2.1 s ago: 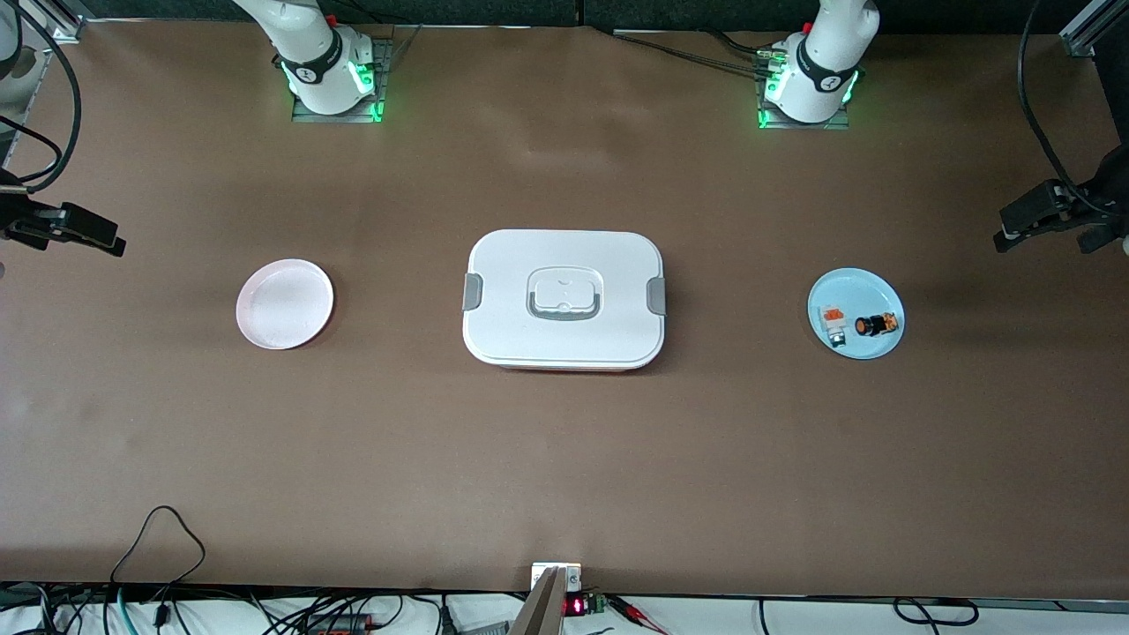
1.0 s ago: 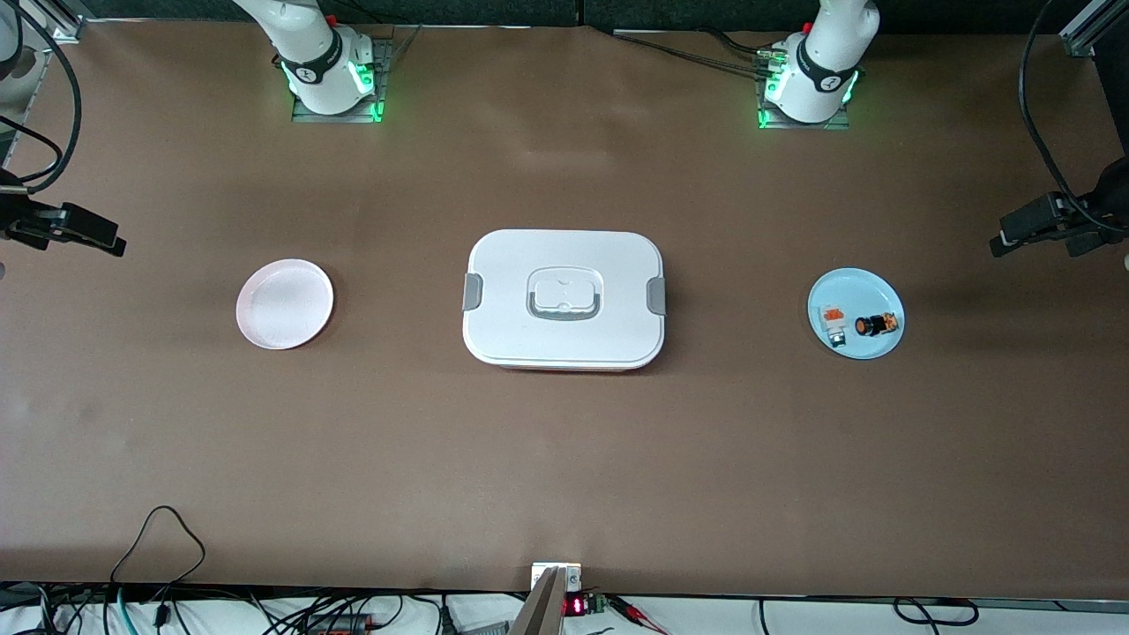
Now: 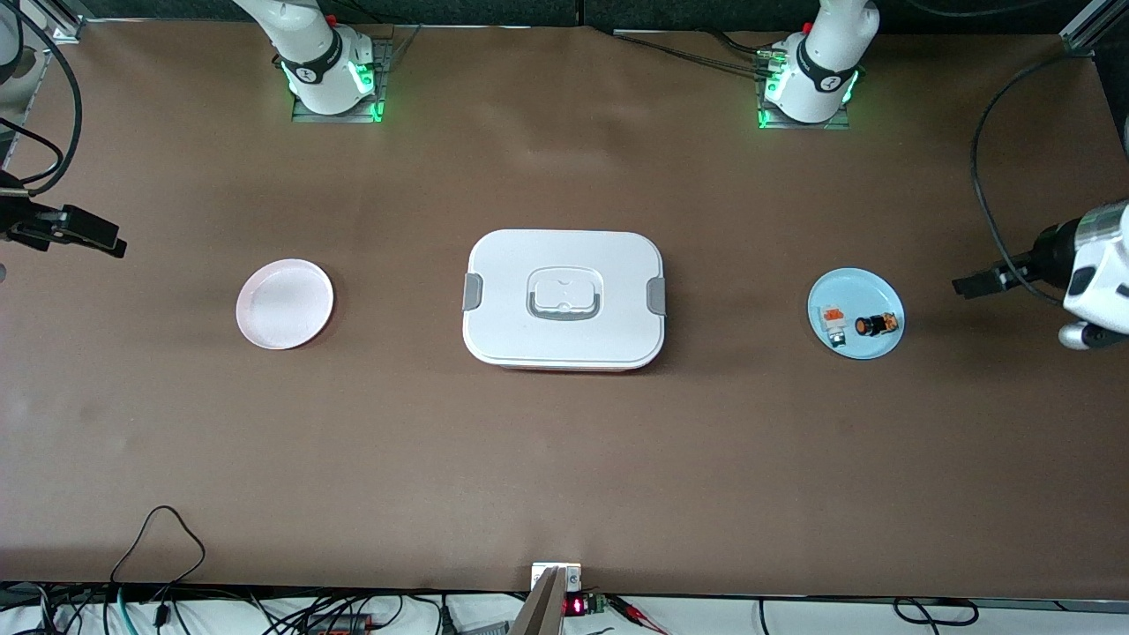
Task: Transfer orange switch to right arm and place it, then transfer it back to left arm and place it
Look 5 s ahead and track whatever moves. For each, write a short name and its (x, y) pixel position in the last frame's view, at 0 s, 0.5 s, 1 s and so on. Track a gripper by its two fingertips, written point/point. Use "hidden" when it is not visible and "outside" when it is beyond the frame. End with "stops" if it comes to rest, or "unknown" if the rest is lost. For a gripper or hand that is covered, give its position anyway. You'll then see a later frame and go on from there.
robot's left gripper: (957, 286)/(1015, 265) (947, 312)/(991, 274) (979, 329)/(1013, 285) (989, 341)/(1017, 290) (997, 341)/(1024, 290) (1029, 340)/(1055, 288) (1039, 338)/(1068, 287) (1042, 334)/(1071, 283) (1030, 336)/(1059, 285) (1013, 361)/(1021, 303) (976, 351)/(978, 296)
robot's right gripper: (53, 249)/(122, 255) (62, 253)/(129, 259) (84, 259)/(148, 264) (91, 253)/(155, 257) (96, 251)/(159, 255) (100, 247)/(163, 250) (128, 253)/(185, 254) (134, 254)/(189, 255) (134, 254)/(189, 255) (134, 254)/(189, 255) (153, 255)/(205, 254)

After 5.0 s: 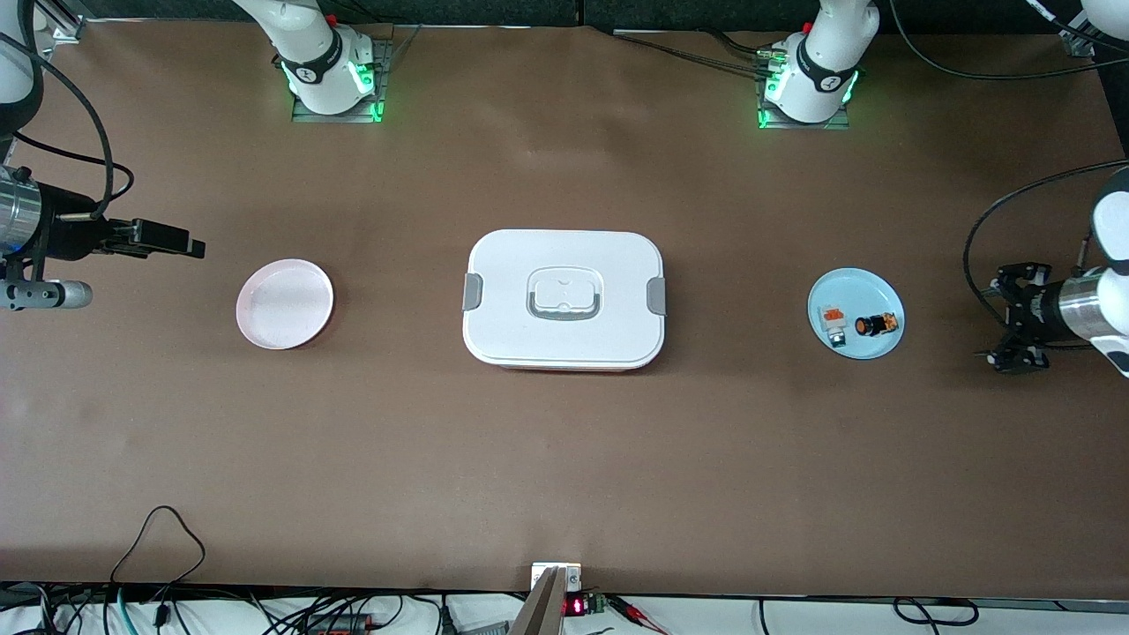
robot's left gripper: (979, 354)/(981, 298) (984, 340)/(984, 285) (989, 340)/(988, 285) (1003, 337)/(1001, 281) (1022, 327)/(1023, 271) (1011, 328)/(1013, 272) (1003, 318)/(1008, 262) (1019, 321)/(1023, 264) (1021, 321)/(1024, 264) (1023, 321)/(1026, 264) (1030, 321)/(1033, 263)
robot's right gripper: (151, 255)/(203, 255) (174, 256)/(226, 253) (203, 260)/(249, 255) stops

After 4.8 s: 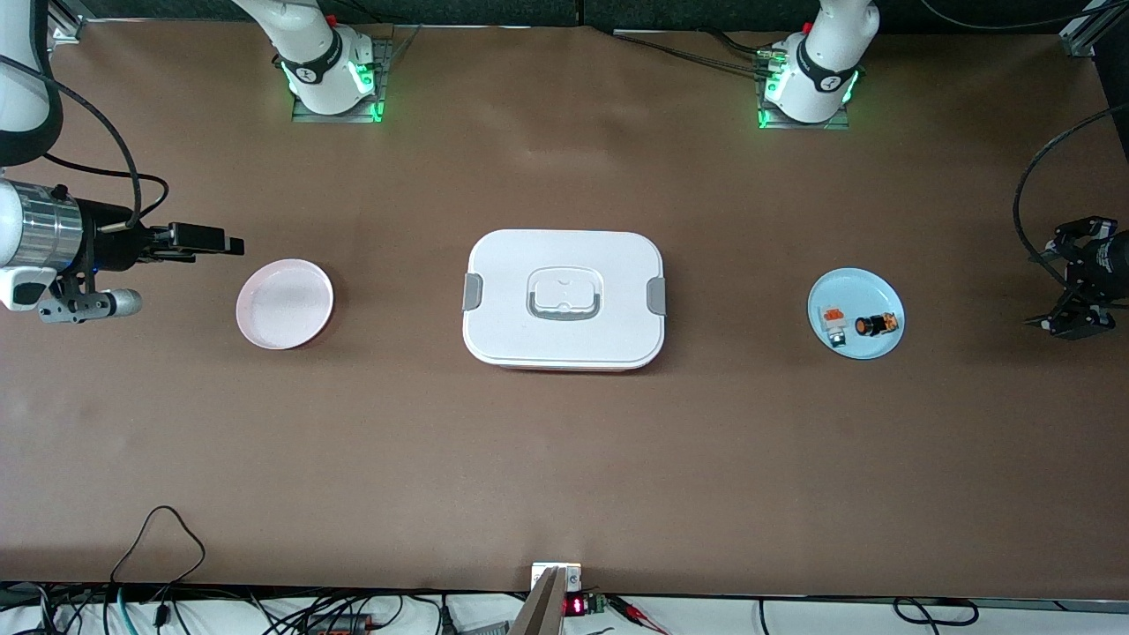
robot's left gripper: (1030, 322)/(1033, 264) (1026, 318)/(1031, 260) (1023, 316)/(1028, 258) (966, 333)/(958, 278) (910, 331)/(902, 283) (885, 322)/(878, 277) (874, 332)/(866, 289) (870, 333)/(863, 291) (867, 329)/(867, 291) (866, 327)/(872, 289) (868, 322)/(876, 287)

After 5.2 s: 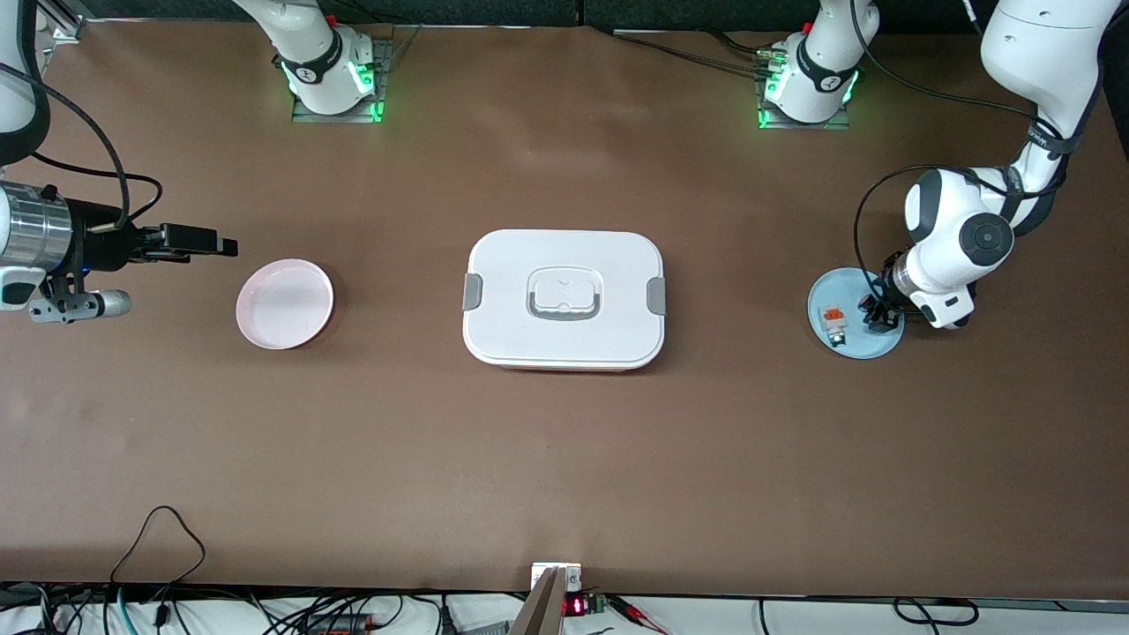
orange and black switch: (877, 319) (878, 312) (889, 307) (889, 309) (829, 296) (698, 245) (550, 155) (487, 188) (480, 192) (460, 183) (447, 183)
robot's left gripper: (868, 322)/(876, 287) (870, 317)/(874, 296) (885, 317)/(889, 298) (904, 328)/(898, 305) (834, 324)/(824, 299) (683, 262)/(678, 234) (541, 178)/(545, 153) (482, 213)/(490, 191) (476, 220)/(483, 198) (462, 214)/(466, 189) (442, 211)/(446, 185)
robot's right gripper: (192, 259)/(235, 253) (192, 259)/(235, 253) (192, 259)/(236, 253) (192, 259)/(236, 252) (200, 259)/(242, 252) (235, 270)/(271, 257) (292, 284)/(321, 253) (324, 282)/(350, 246) (348, 274)/(364, 245) (366, 268)/(380, 248) (383, 271)/(399, 247)

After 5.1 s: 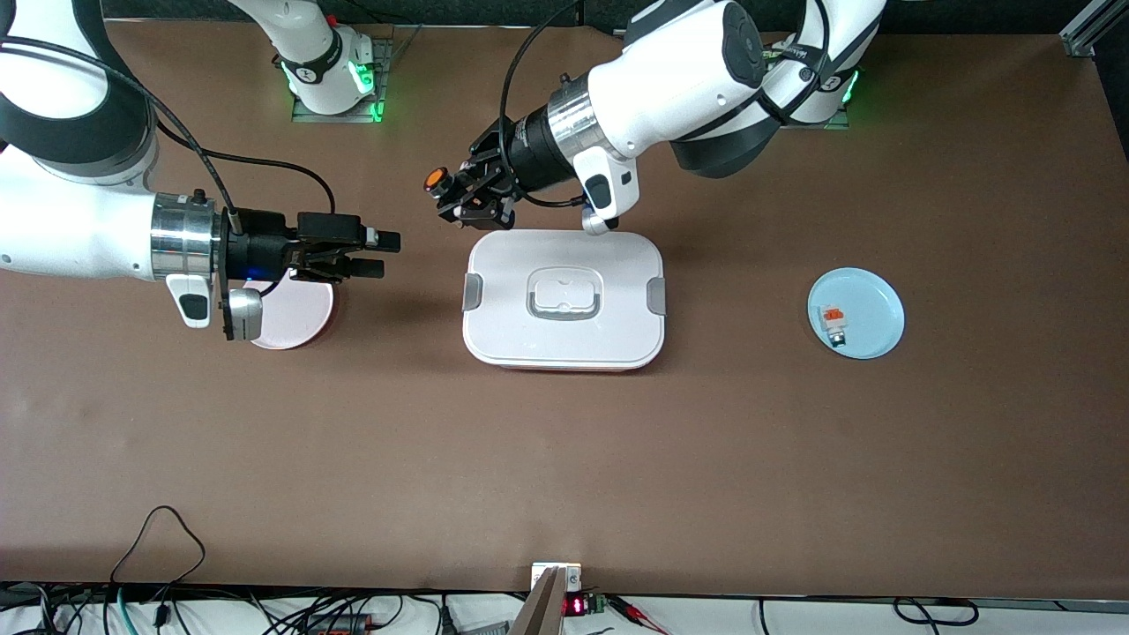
robot's right gripper: (385, 271)/(401, 247) (385, 277)/(401, 238) (360, 278)/(372, 200) (371, 288)/(379, 212) (389, 292)/(396, 218) (411, 287)/(415, 216) (432, 272)/(436, 204) (437, 261)/(440, 193) (463, 253)/(465, 187) (480, 245)/(481, 180) (485, 230)/(486, 190)

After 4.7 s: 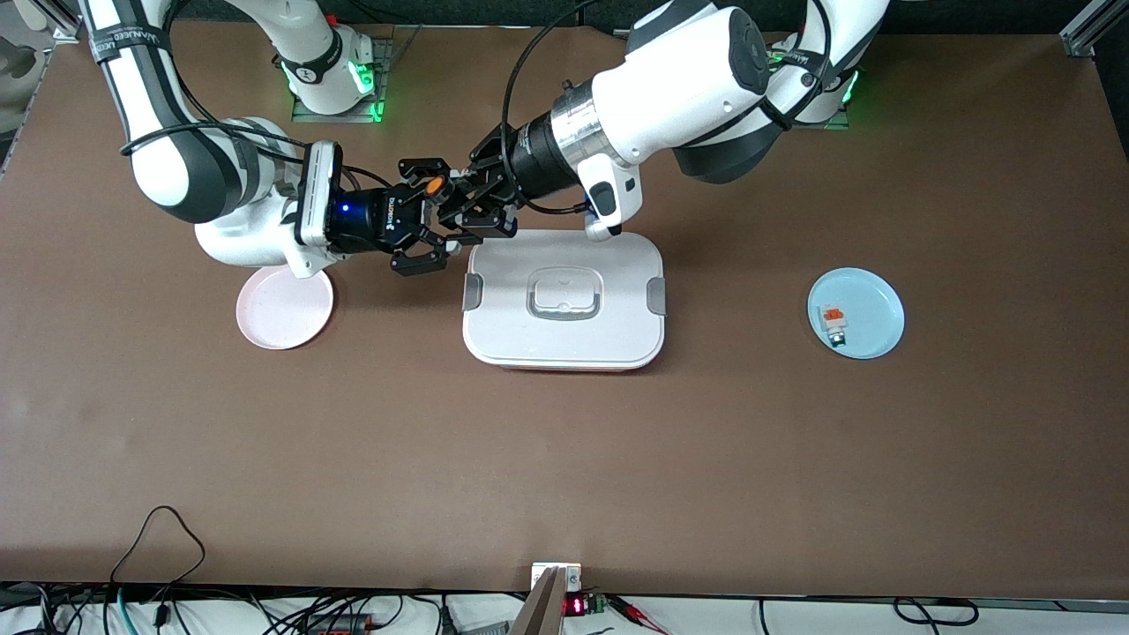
orange and black switch: (444, 190) (446, 194) (447, 198) (448, 201) (438, 206) (405, 216) (361, 225) (328, 232) (295, 242) (267, 260) (249, 282)
robot's left gripper: (443, 222)/(446, 195) (442, 221)/(445, 194) (442, 221)/(445, 194) (447, 245)/(453, 184) (446, 238)/(452, 175) (494, 248)/(507, 189) (626, 306)/(648, 252) (765, 349)/(795, 301) (857, 352)/(896, 310) (909, 343)/(962, 313) (951, 299)/(1012, 279)
robot's right gripper: (482, 237)/(483, 184) (485, 229)/(487, 191) (485, 229)/(487, 191) (500, 213)/(500, 186) (486, 224)/(488, 196) (449, 237)/(452, 210) (401, 249)/(404, 224) (365, 255)/(366, 232) (330, 261)/(328, 239) (298, 285)/(298, 264) (272, 297)/(278, 276)

